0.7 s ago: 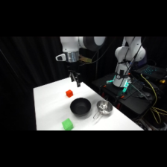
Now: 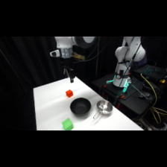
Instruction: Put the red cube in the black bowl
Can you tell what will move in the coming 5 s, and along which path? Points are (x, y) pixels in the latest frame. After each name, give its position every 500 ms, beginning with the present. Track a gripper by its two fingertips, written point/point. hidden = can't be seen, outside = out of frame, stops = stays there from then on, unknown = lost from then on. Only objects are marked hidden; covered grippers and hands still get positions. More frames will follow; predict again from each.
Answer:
red cube: (69, 93) (69, 93) (69, 93) (69, 93) (69, 93) (69, 93) (69, 93) (69, 93) (70, 93) (69, 86) (71, 85)
gripper: (67, 78)/(72, 82) (59, 74)/(64, 78) (57, 79)/(61, 82) (60, 83)/(64, 87) (62, 86)/(65, 90) (64, 89)/(67, 93) (67, 91)/(70, 95) (68, 92)/(71, 95) (69, 92)/(71, 94) (69, 85)/(70, 87) (69, 82)/(71, 84)

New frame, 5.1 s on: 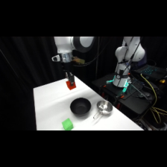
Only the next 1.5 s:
red cube: (71, 85) (73, 91) (75, 97) (76, 100)
gripper: (70, 83)/(72, 86) (71, 89)/(73, 92) (72, 95)/(75, 99) (75, 98)/(78, 103)

